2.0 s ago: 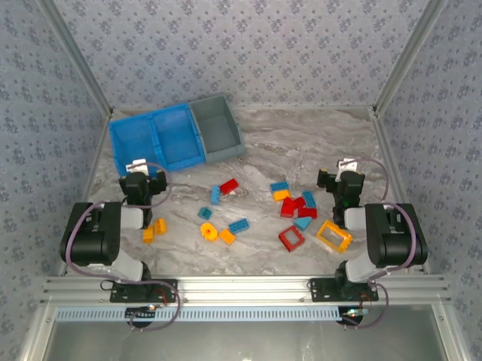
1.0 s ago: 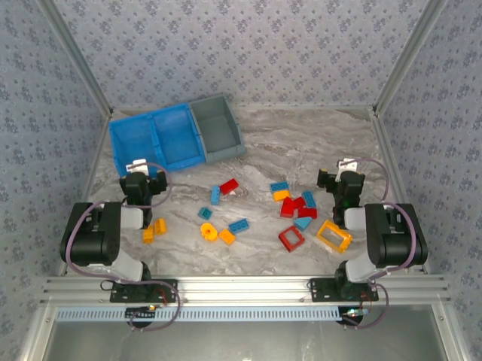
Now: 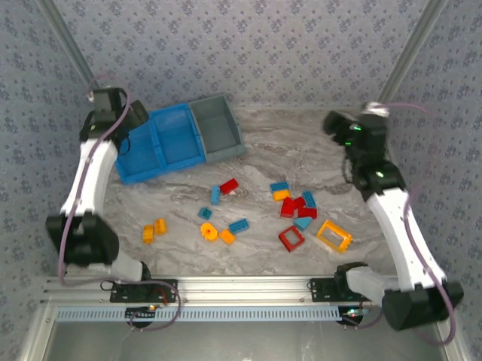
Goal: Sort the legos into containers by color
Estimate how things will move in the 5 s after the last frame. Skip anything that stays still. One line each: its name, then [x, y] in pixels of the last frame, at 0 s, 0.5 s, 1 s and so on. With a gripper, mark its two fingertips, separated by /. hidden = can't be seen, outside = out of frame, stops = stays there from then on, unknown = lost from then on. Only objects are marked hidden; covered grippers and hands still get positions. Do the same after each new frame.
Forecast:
blue bin: [136, 148] [136, 148] [137, 148] [143, 145] [153, 140] [162, 135] [175, 134] [189, 133] [199, 132] stops
blue bin: [178, 137] [178, 137] [178, 137] [184, 136] [193, 135] [202, 133] [216, 133] [230, 133] [241, 132] stops
gray bin: [218, 129] [218, 129] [218, 129] [223, 129] [233, 129] [242, 129] [256, 129] [270, 129] [281, 129] stops
robot's left gripper: [114, 125]/[137, 112] [139, 142]/[155, 136] [148, 138]/[159, 134] [152, 137]/[161, 135] [158, 135]/[163, 134] [179, 129]/[184, 129] [206, 128]/[210, 127] [216, 128]/[221, 127] [218, 127]/[222, 126] stops
robot's right gripper: [333, 115]/[356, 126] [254, 156]/[277, 155] [251, 159]/[273, 157] [251, 159]/[273, 158] [253, 159]/[275, 158] [264, 156]/[286, 157] [290, 157]/[313, 160] [301, 142]/[319, 147] [310, 154]/[326, 160] [314, 181]/[330, 189] [318, 200]/[334, 208]

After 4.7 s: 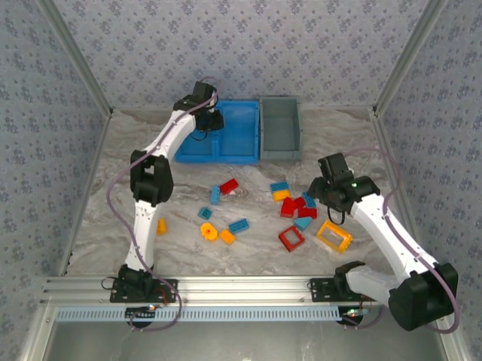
blue lego brick: [309, 200] [309, 200] [309, 200] [309, 200] [309, 200] [309, 200] [311, 199] [299, 178] [285, 153] [279, 145] [279, 146]
robot's left gripper: [216, 126]/[220, 125] [218, 123]/[222, 122] [214, 123]/[227, 119] [204, 145]/[219, 143] [220, 211]/[234, 214] [228, 210]/[243, 213] [232, 207]/[246, 211] [227, 181]/[244, 183] [225, 173]/[243, 176] [199, 185]/[217, 185] [189, 220]/[206, 215]
robot's right gripper: [315, 191]/[332, 199] [318, 202]/[334, 211] [319, 204]/[335, 213] [318, 207]/[333, 214] [304, 191]/[321, 196] [302, 195]/[316, 197] [308, 195]/[315, 196] [286, 142]/[293, 143] [278, 134]/[286, 135] [273, 127]/[286, 129] [250, 187]/[267, 181]

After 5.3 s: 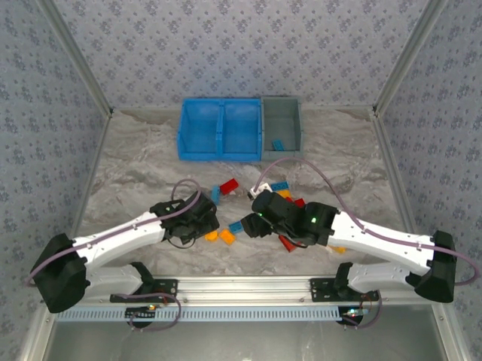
orange flower-shaped lego: [209, 232] [211, 232] [211, 232] [206, 177] [202, 133] hidden hidden [211, 145] stops
red square lego frame: [291, 238] [291, 238] [291, 238] [291, 238] [291, 238] [291, 238] [291, 238] [291, 238] [292, 238] [288, 231] [270, 206]
robot's left gripper: [194, 234]/[212, 224] [202, 234]/[216, 226] [203, 231]/[212, 226] [187, 158]/[197, 153] [199, 134]/[208, 131] [199, 144]/[212, 139] [194, 134]/[211, 129] [224, 218]/[238, 223] [223, 226]/[238, 230] [225, 225]/[240, 229] [205, 203]/[223, 206]
robot's right gripper: [247, 220]/[264, 210] [248, 220]/[266, 211] [248, 220]/[265, 212] [226, 196]/[244, 187] [221, 188]/[239, 180] [226, 185]/[245, 177] [269, 191]/[285, 192] [290, 232]/[304, 231] [295, 234]/[306, 233] [296, 233]/[302, 232] [266, 190]/[270, 189]

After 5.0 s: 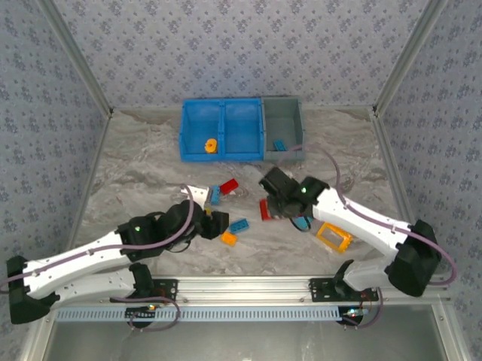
red square lego frame: [271, 208] [257, 173] [243, 139] [238, 127] stops
orange rectangular lego frame: [334, 236] [334, 236] [334, 236] [334, 236] [334, 236] [334, 236] [334, 236] [334, 236] [333, 236] [321, 224] [250, 164]
robot's left gripper: [210, 212]/[226, 215] [203, 163]/[221, 162] [207, 153]/[224, 151] [207, 158]/[224, 156] [217, 167]/[232, 167] [253, 199]/[265, 203] [308, 219]/[316, 223] [321, 220]/[329, 225] [321, 226]/[324, 229] [317, 220]/[317, 221] [246, 165]/[246, 165]
robot's right gripper: [277, 208]/[282, 207] [244, 135]/[248, 135] [245, 127]/[249, 127] [238, 125]/[247, 125] [243, 107]/[254, 108] [289, 172]/[302, 173] [336, 200]/[350, 206] [361, 190]/[375, 197] [361, 191]/[375, 198] [353, 187]/[368, 193] [284, 178]/[300, 176]

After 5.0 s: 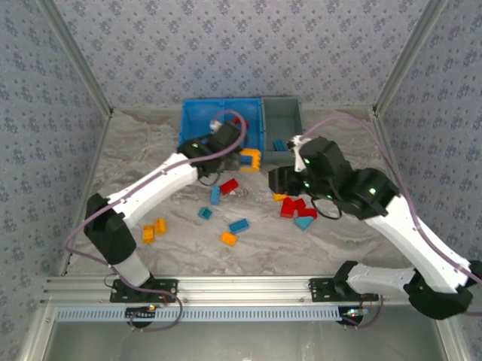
orange rectangular lego frame: [246, 159] [197, 122] [204, 111] [204, 113] [203, 119] [203, 124] [204, 128] stops
blue lego brick: hidden [279, 187] [279, 187] [279, 187] [279, 187] [279, 187] [279, 187] [279, 187] [275, 190] [272, 191] [268, 190]
robot's left gripper: [227, 157]/[228, 157] [181, 122]/[182, 122] [191, 110]/[191, 110] [191, 112]/[191, 112] [194, 119]/[194, 119] [195, 123]/[201, 122] [191, 110]/[203, 108] [221, 191]/[238, 196] [219, 203]/[237, 208] stops
robot's right gripper: [271, 177]/[286, 174] [216, 152]/[230, 147] [202, 146]/[216, 142] [203, 148]/[217, 145] [207, 146]/[221, 143] [209, 146]/[223, 144] [262, 161]/[278, 162] [276, 182]/[295, 184] [268, 186]/[288, 186] [271, 186]/[284, 187] [273, 178]/[280, 179]

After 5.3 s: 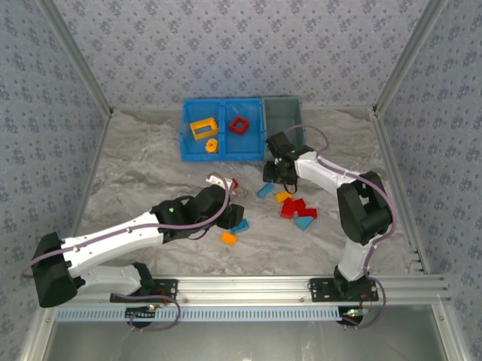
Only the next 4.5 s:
blue lego brick: [265, 190] [265, 191] [264, 192] [273, 157] [278, 139] [276, 142] [274, 144] [273, 145] hidden [272, 145]
robot's left gripper: [221, 205]/[239, 210] [213, 204]/[231, 209] [211, 212]/[227, 219] [220, 203]/[242, 213] [233, 187]/[255, 195] [247, 187]/[270, 198] [262, 186]/[286, 199] [226, 186]/[252, 194] [150, 218]/[174, 210] [155, 229]/[173, 221]
robot's right gripper: [269, 178]/[282, 179] [259, 183]/[274, 189] [261, 187]/[270, 194] [275, 163]/[280, 166] [278, 138]/[284, 139] [276, 140]/[282, 141] [271, 144]/[282, 146] [279, 126]/[291, 128] [230, 198]/[244, 192] [212, 230]/[226, 222]

